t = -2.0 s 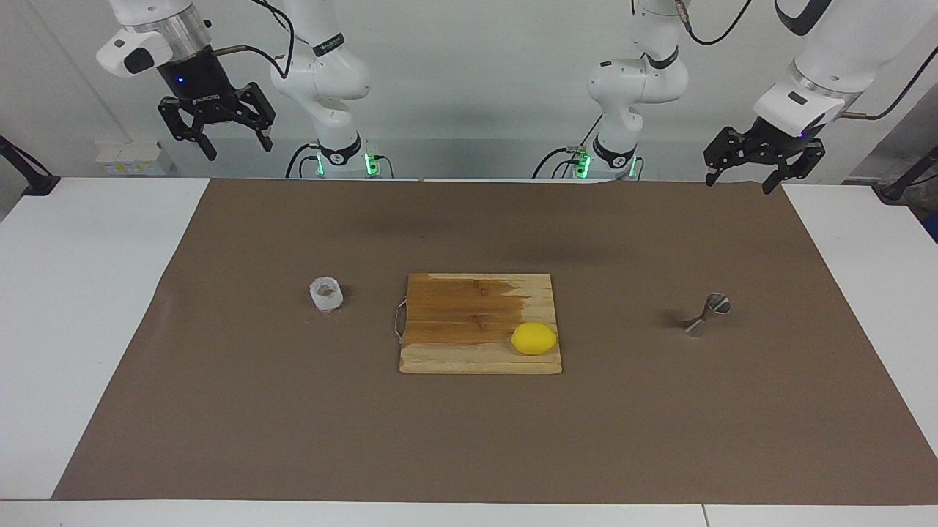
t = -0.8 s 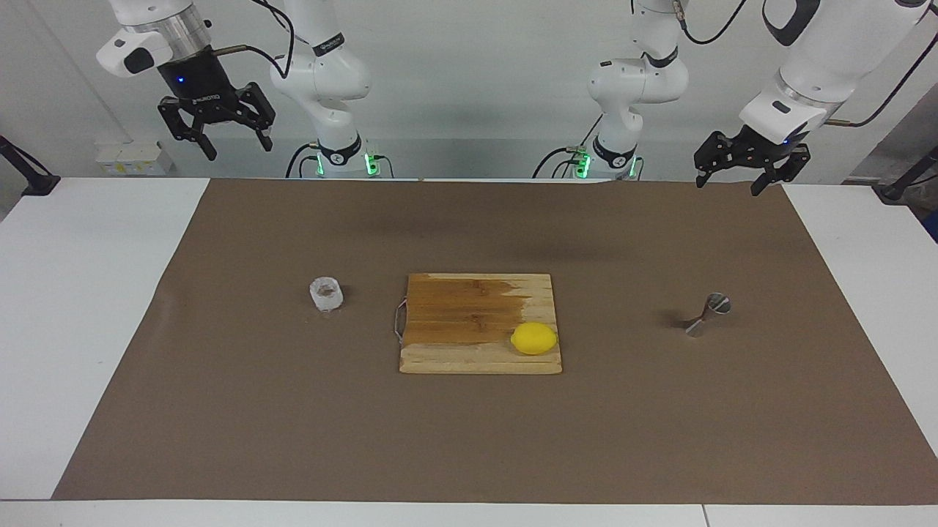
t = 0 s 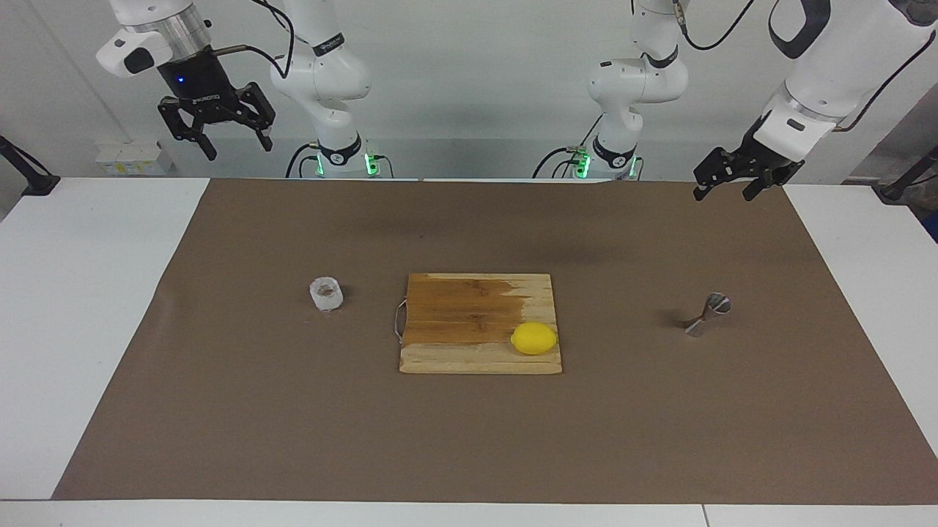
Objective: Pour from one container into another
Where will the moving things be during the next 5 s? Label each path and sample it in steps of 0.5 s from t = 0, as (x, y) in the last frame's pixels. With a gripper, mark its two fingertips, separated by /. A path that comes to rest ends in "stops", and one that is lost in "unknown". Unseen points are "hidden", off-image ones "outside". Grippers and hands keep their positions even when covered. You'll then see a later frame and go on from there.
metal jigger: (708, 313) (708, 313) (708, 313) (708, 313) (708, 313) (708, 313) (708, 313) (708, 313) (708, 313) (704, 310) (677, 296)
robot's left gripper: (701, 195)/(747, 195) (720, 244)/(746, 227) (760, 292)/(760, 258) (781, 320)/(764, 280) (755, 331)/(733, 293) (728, 323)/(704, 288) (721, 322)/(692, 291) (723, 325)/(691, 296) (717, 328)/(689, 304) (710, 322)/(701, 315) (684, 307)/(677, 299)

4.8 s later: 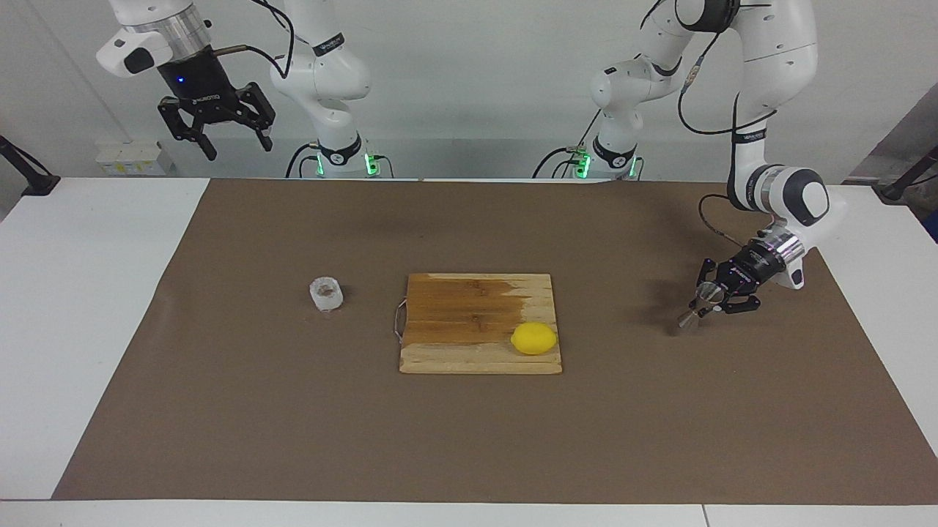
metal jigger: (699, 305) (646, 285) (577, 280) (547, 277) (524, 279) (501, 291) (487, 299) (479, 301) stops
robot's left gripper: (702, 315)/(693, 307) (645, 299)/(638, 291) (580, 292)/(574, 284) (546, 290)/(539, 282) (524, 288)/(518, 280) (498, 302)/(492, 295) (488, 312)/(481, 304) (482, 316)/(476, 308) (475, 313)/(469, 306) (499, 326)/(475, 299) (515, 319)/(492, 294)

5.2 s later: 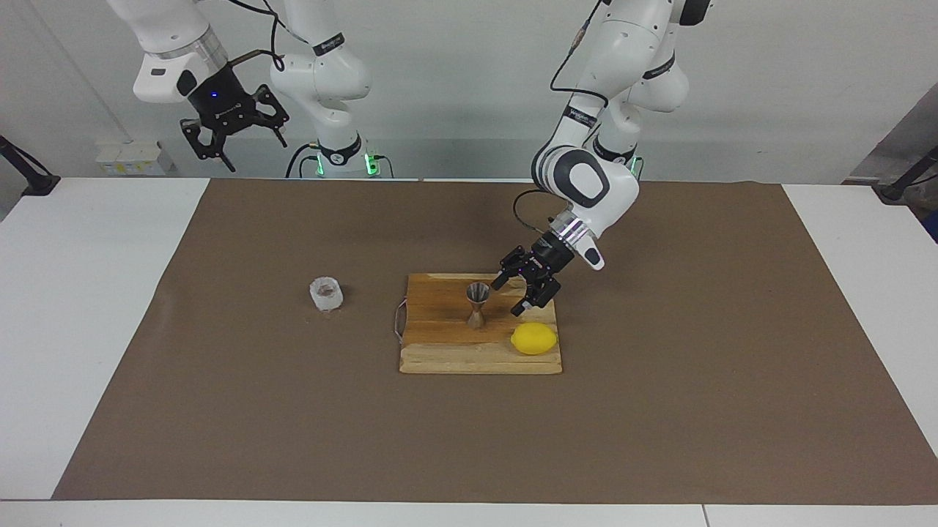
small translucent cup: (325, 294) (325, 294) (325, 294) (325, 294) (326, 294) (326, 293) (330, 294) (374, 290) (426, 284) (453, 281) (458, 282)
robot's left gripper: (514, 314)/(495, 291) (537, 307)/(524, 288) (583, 304)/(586, 288) (650, 278)/(677, 267) (676, 247)/(716, 243) (686, 210)/(734, 215) (689, 203)/(740, 210) stops
robot's right gripper: (236, 169)/(283, 146) (247, 218)/(282, 186) (272, 269)/(293, 233) (295, 301)/(308, 266) (319, 307)/(328, 274) (327, 310)/(334, 282) (333, 307)/(337, 290) (375, 308)/(381, 288) (429, 300)/(435, 279) (447, 299)/(453, 280) (450, 299)/(454, 280)

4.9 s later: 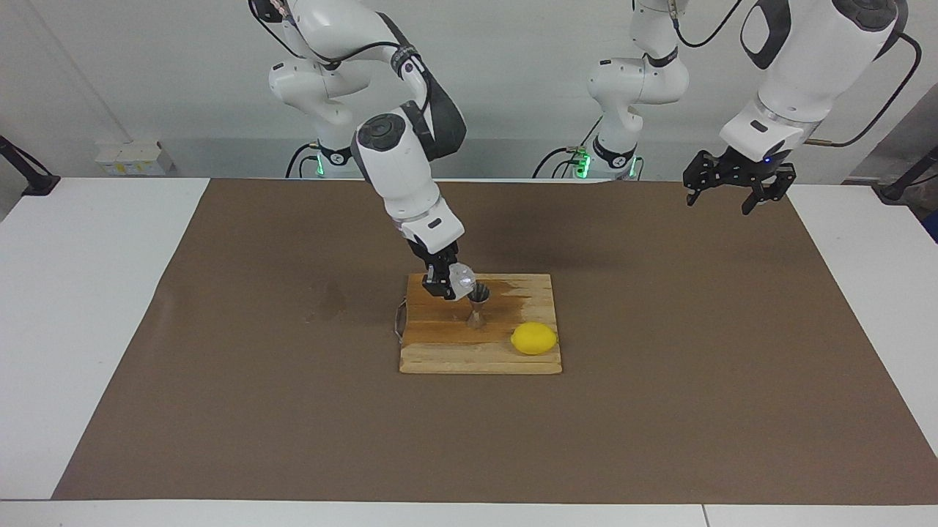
small translucent cup: (459, 281) (453, 285) (459, 284) (456, 285) (455, 286) (462, 281) (429, 283) (351, 291) (291, 296) (282, 299) (279, 301)
robot's right gripper: (451, 298)/(456, 279) (444, 303)/(447, 285) (455, 300)/(456, 284) (453, 301)/(454, 285) (452, 302)/(453, 286) (459, 296)/(462, 279) (429, 305)/(432, 287) (348, 317)/(353, 298) (292, 312)/(298, 295) (284, 315)/(291, 298) (268, 309)/(284, 275)

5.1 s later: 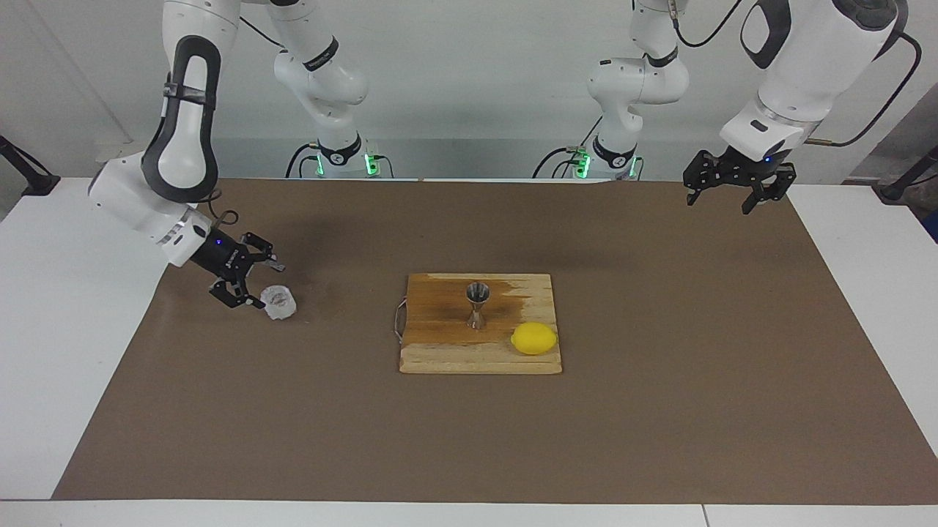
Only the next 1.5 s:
robot's right gripper: (264, 305)/(282, 272) (248, 287)/(279, 254) (252, 254)/(298, 240) (243, 208)/(294, 213)

